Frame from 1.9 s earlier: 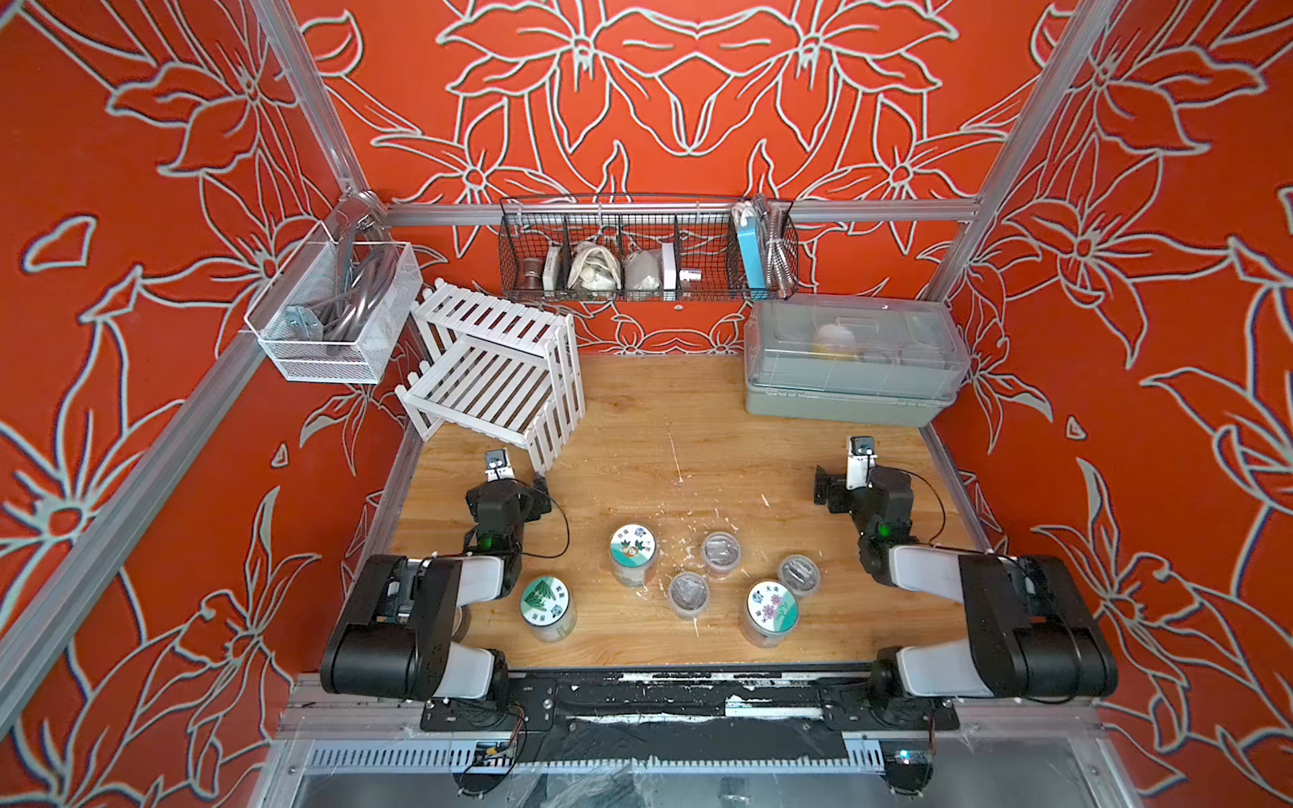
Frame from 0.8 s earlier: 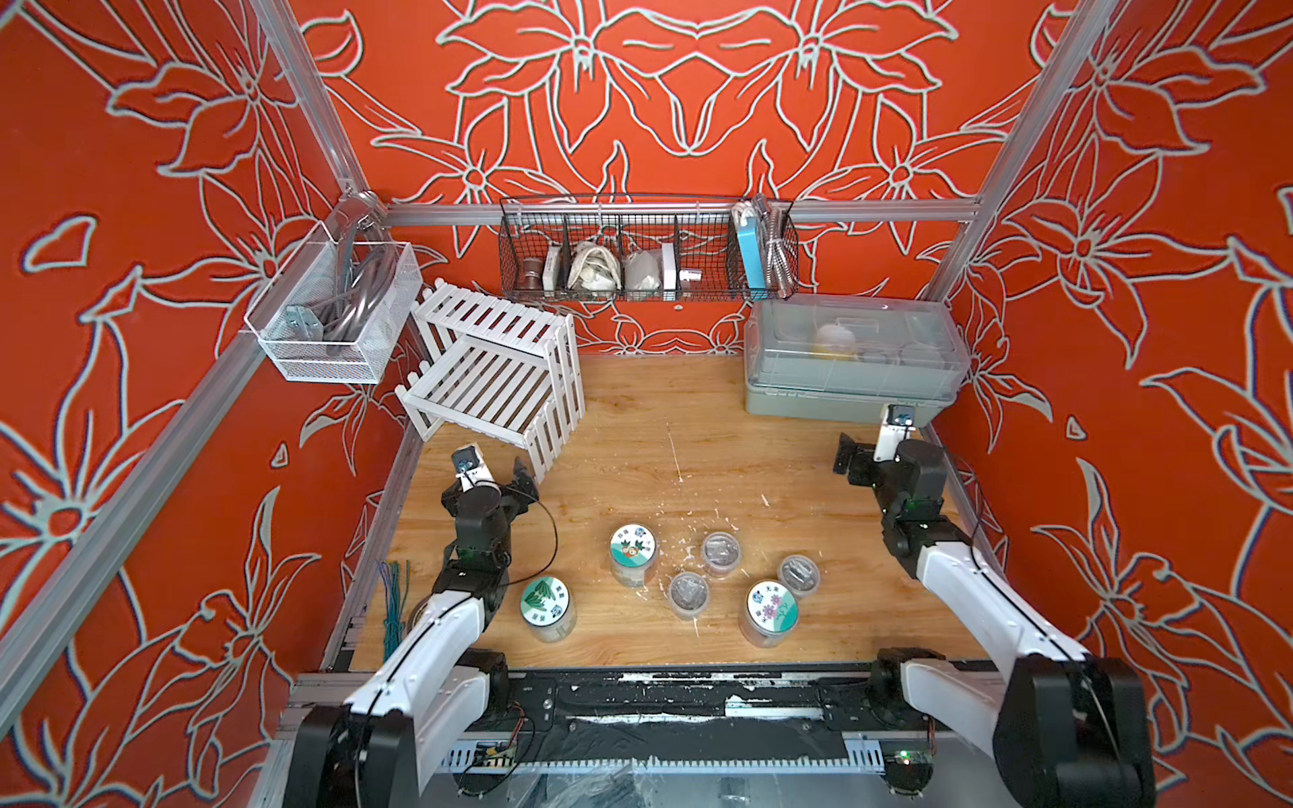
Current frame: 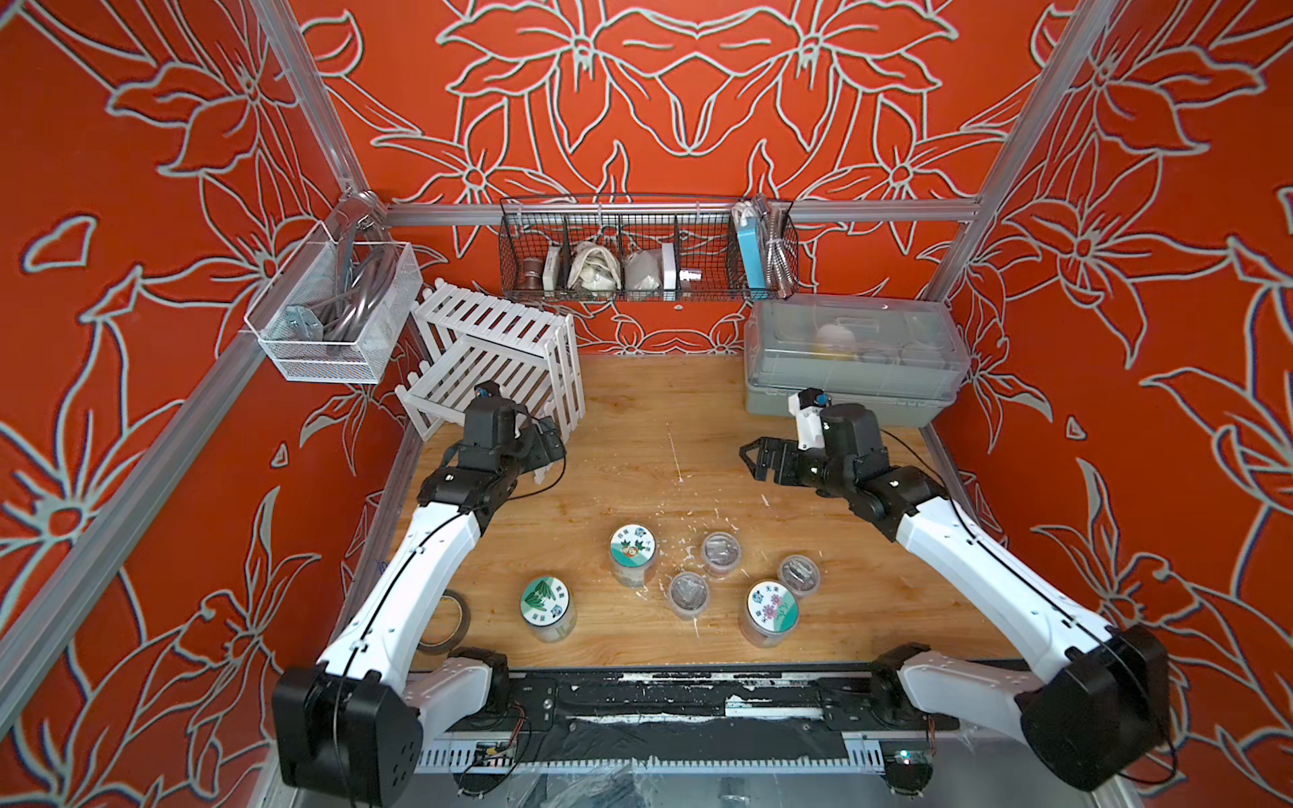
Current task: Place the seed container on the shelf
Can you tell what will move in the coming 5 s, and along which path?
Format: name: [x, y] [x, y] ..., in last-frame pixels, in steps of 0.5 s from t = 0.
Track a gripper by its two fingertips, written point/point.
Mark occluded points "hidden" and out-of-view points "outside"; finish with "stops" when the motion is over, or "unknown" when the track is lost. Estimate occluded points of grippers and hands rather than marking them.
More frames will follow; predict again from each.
white slatted shelf: [495, 376] [495, 376] [502, 377] [521, 382] [550, 394] [603, 401] [633, 405] [636, 406] stops
robot's left gripper: [507, 447]/[556, 429] [521, 423]/[566, 418] [547, 419]/[586, 418] [579, 423]/[600, 424] [619, 437]/[635, 439] [685, 443]/[701, 447] [725, 451]/[744, 458] [679, 443]/[707, 451] [564, 482]/[593, 478] [557, 485]/[583, 479] [566, 462]/[579, 459]
robot's right gripper: [743, 450]/[786, 455] [733, 463]/[776, 465] [728, 471]/[770, 474] [728, 472]/[770, 474] [728, 473]/[770, 475] [734, 478]/[778, 480] [768, 474]/[814, 481] [752, 483]/[796, 483] [706, 532]/[749, 516] [708, 550]/[754, 532] [708, 557]/[754, 539]

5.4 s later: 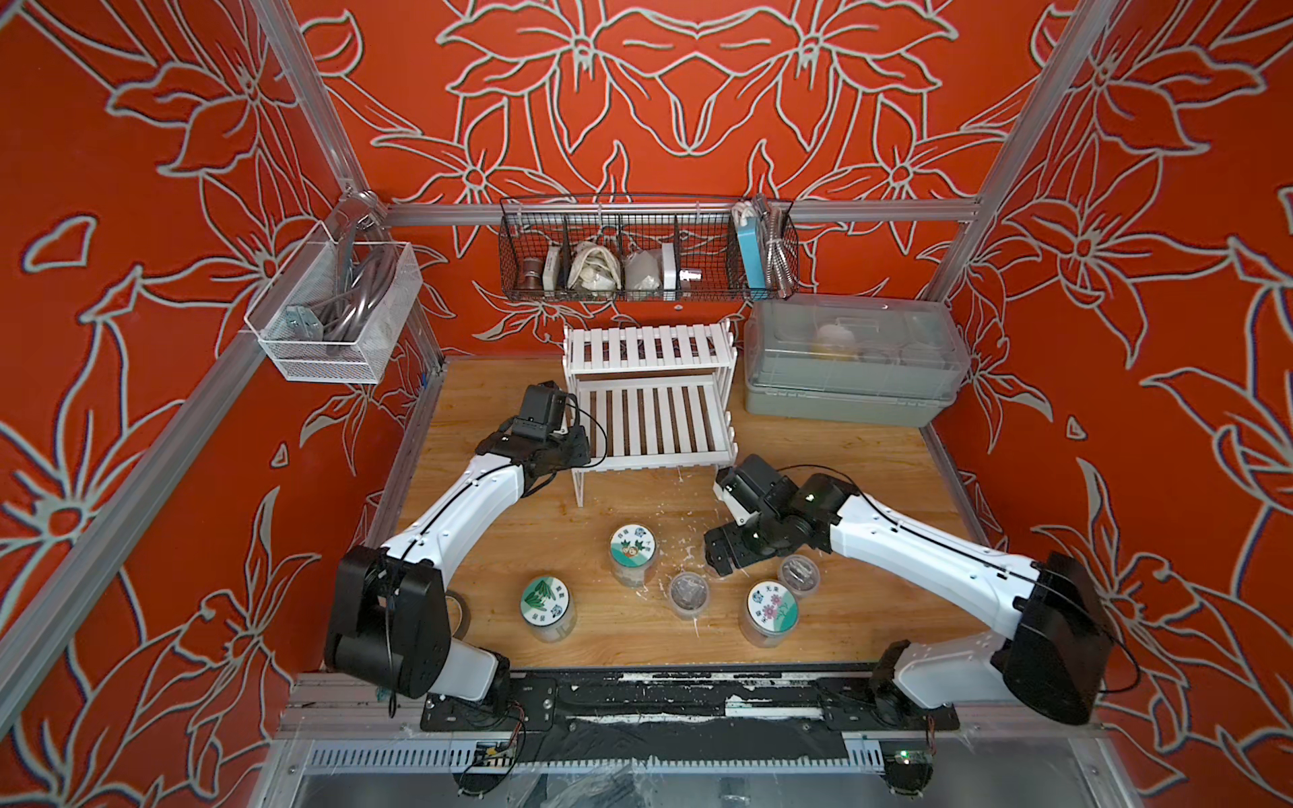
clear container with red seeds: [721, 551] [721, 551] [721, 551] [721, 551] [721, 548] [723, 542] [730, 536] [738, 530] stops
robot's left gripper: [572, 448]/[585, 445] [564, 430]/[597, 425] [544, 466]/[589, 462] [547, 469]/[592, 465] [549, 469]/[593, 465] [551, 471]/[596, 467] [620, 480]/[658, 496] [691, 511]/[716, 556] [728, 510]/[747, 560] [743, 509]/[760, 557] [746, 516]/[759, 549]
robot's right gripper: [709, 560]/[755, 543] [706, 563]/[753, 547] [702, 564]/[750, 550] [702, 562]/[750, 549] [704, 559]/[743, 548] [709, 551]/[745, 541] [739, 506]/[775, 499] [739, 516]/[771, 510] [735, 521]/[765, 516] stops

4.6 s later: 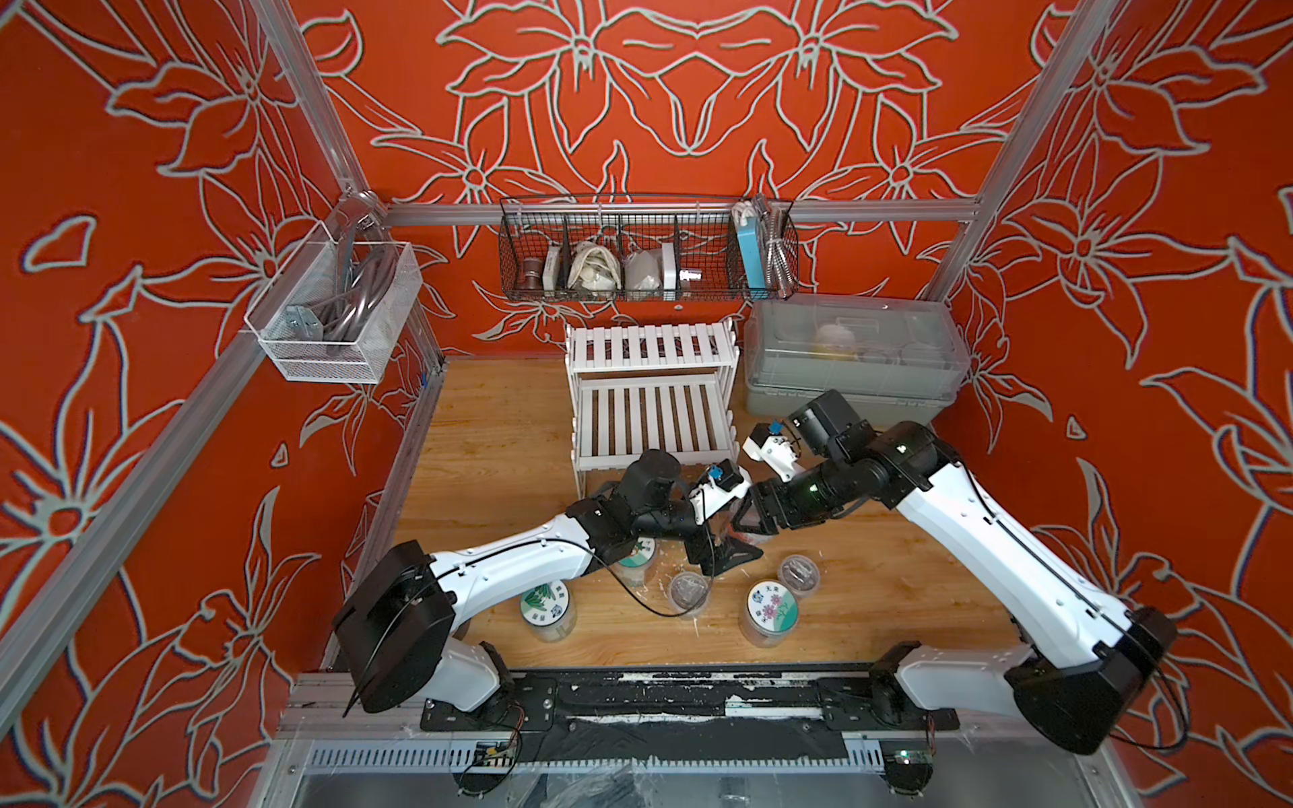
clear container with red seeds: [743, 525] [743, 522] [747, 518] [741, 506] [709, 452] [624, 374] [610, 357] [605, 344] [600, 341] stops
robot's left gripper: [743, 509]/[761, 556] [747, 517]/[758, 547] [747, 513]/[759, 544] [737, 504]/[753, 534] [696, 443]/[723, 468] [612, 371]/[646, 379] [602, 355]/[636, 360] [594, 345]/[628, 347] [587, 343]/[621, 344] stops
robot's right gripper: [734, 526]/[764, 521] [734, 524]/[764, 518] [738, 518]/[773, 510] [779, 486]/[822, 474] [774, 499]/[816, 487] [769, 508]/[810, 497] [764, 517]/[805, 505] [763, 519]/[803, 508] [761, 523]/[800, 511] stops

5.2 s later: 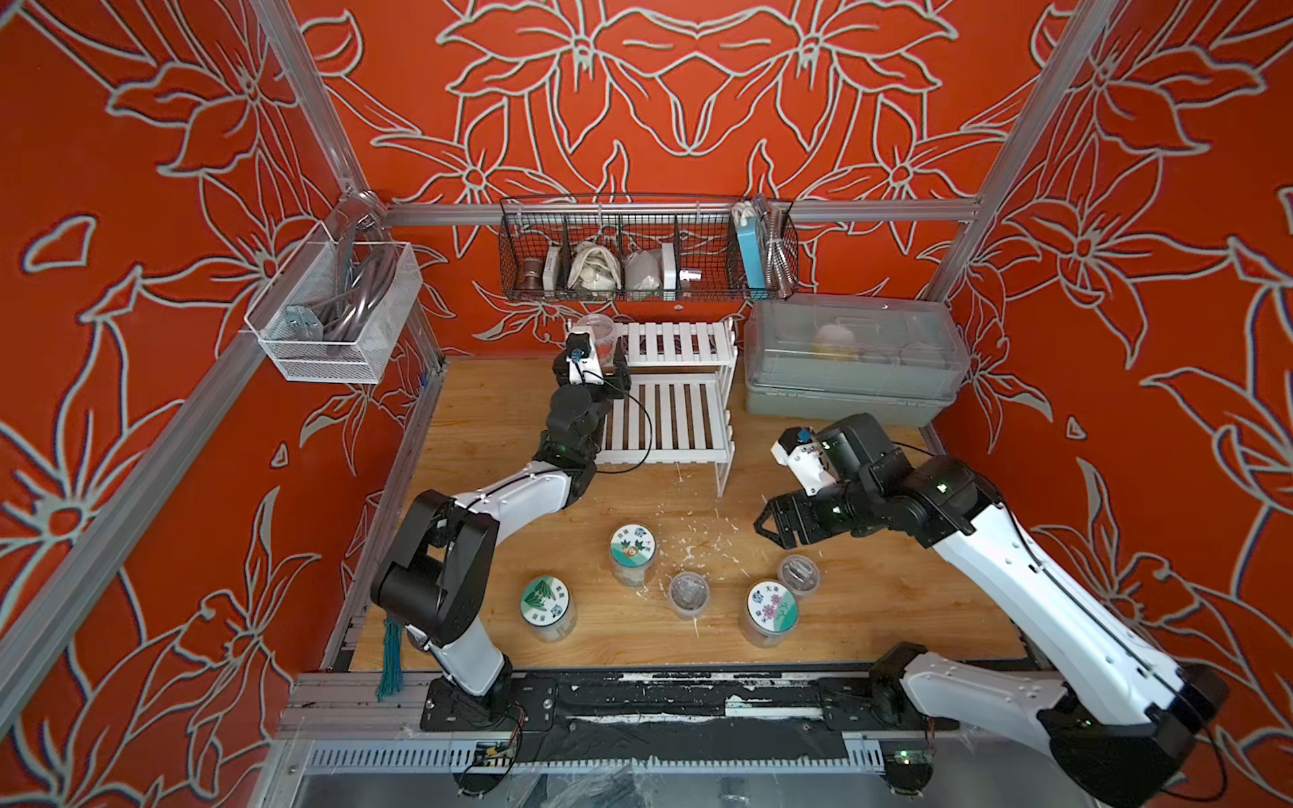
robot's left gripper: [577, 339]/[619, 339] [574, 346]/[618, 345] [576, 354]/[617, 356] [585, 353]/[612, 355] [585, 340]/[613, 342] [580, 348]/[612, 350] [541, 370]/[590, 372] [527, 419]/[584, 424] [535, 460]/[588, 466] [538, 470]/[589, 474] [538, 471]/[589, 475]
robot's right gripper: [756, 528]/[795, 516] [756, 528]/[795, 516] [756, 528]/[794, 516] [756, 527]/[794, 516] [756, 529]/[795, 517] [757, 529]/[796, 517] [761, 531]/[802, 519] [765, 542]/[814, 530] [778, 565]/[833, 565] [779, 559]/[832, 572] [773, 562]/[824, 577]

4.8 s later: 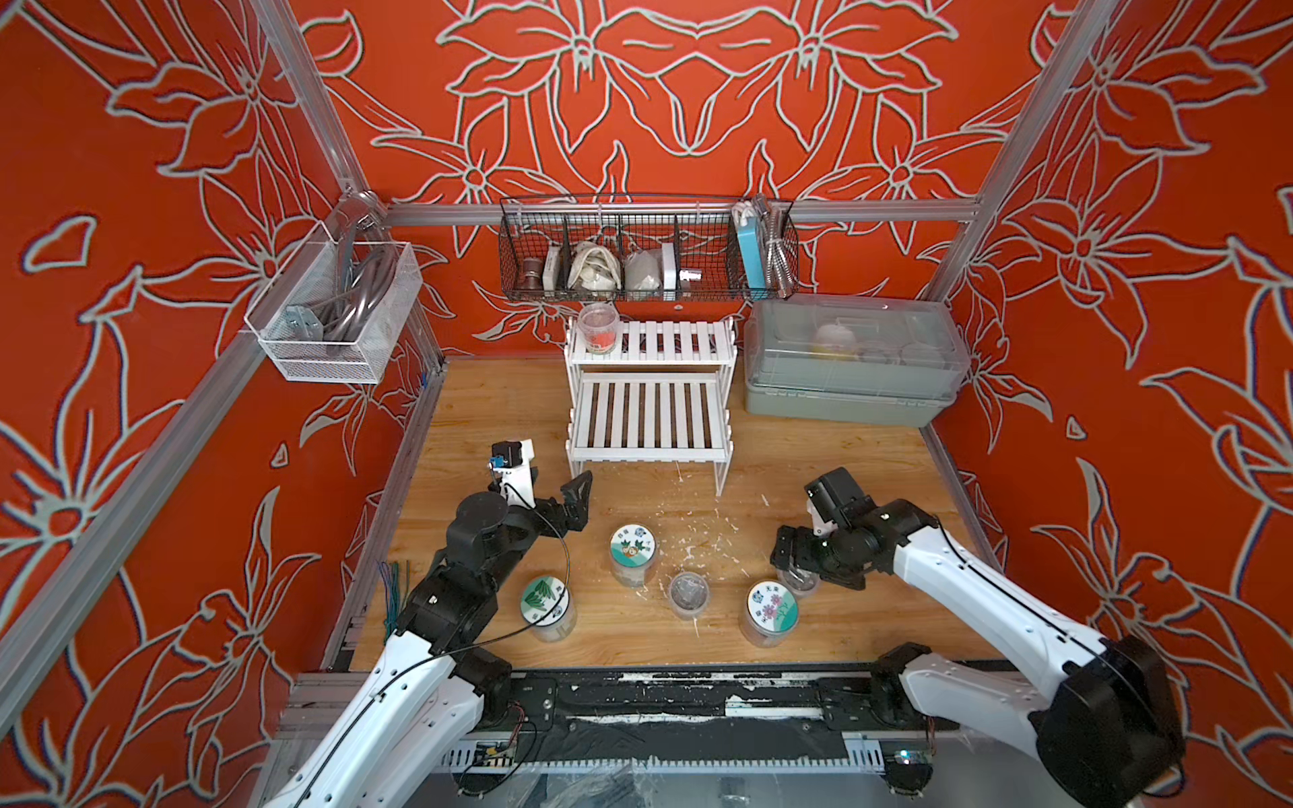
clear container with dark seeds: [798, 576] [798, 576] [798, 574] [803, 558] [804, 512] [791, 505] [765, 514] [743, 528] [732, 535] stops
robot's left gripper: [538, 470]/[589, 474] [538, 471]/[589, 476] [536, 471]/[587, 475] [536, 471]/[587, 475] [564, 460]/[610, 471] [644, 473]/[676, 507] [683, 504]/[701, 558] [710, 518]/[722, 577] [732, 514]/[743, 577] [735, 514]/[745, 564] [736, 517]/[745, 563]
robot's right gripper: [773, 560]/[825, 574] [772, 570]/[822, 584] [775, 576]/[815, 587] [782, 568]/[820, 575] [783, 513]/[822, 514] [771, 510]/[806, 504] [745, 525]/[778, 511] [727, 538]/[758, 523] [717, 544]/[747, 529] stops

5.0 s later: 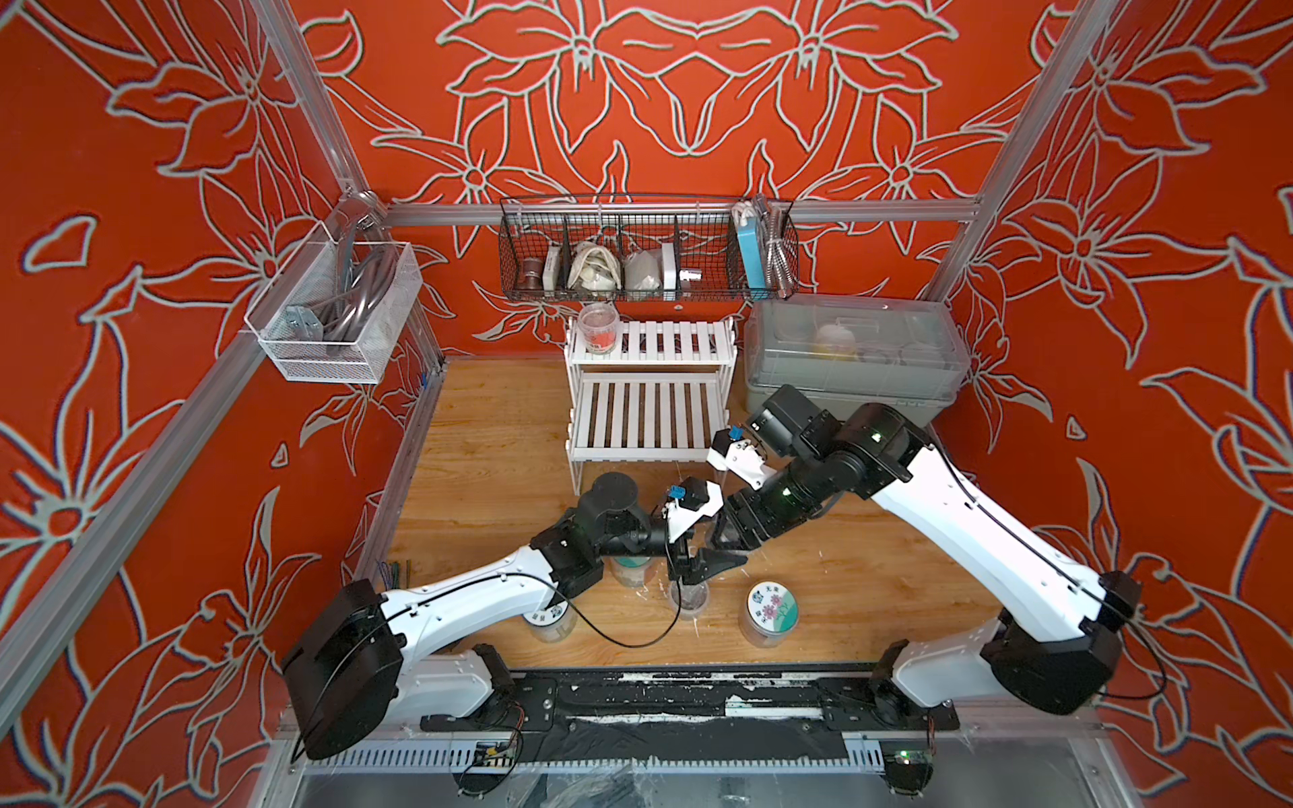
clear container with dark seeds: [729, 537] [726, 528] [722, 494] [717, 460] [705, 414] [675, 351] [665, 335] [657, 329] stops
robot's left gripper: [736, 518]/[745, 562] [738, 521]/[744, 559] [738, 515]/[746, 552] [729, 491]/[743, 524] [698, 396]/[727, 419] [661, 339]/[694, 349] [652, 331]/[686, 337] [640, 320]/[674, 324] stops
robot's right gripper: [714, 546]/[745, 531] [714, 544]/[749, 527] [727, 524]/[772, 499] [733, 517]/[779, 491] [777, 510]/[829, 483] [775, 520]/[828, 493] stops

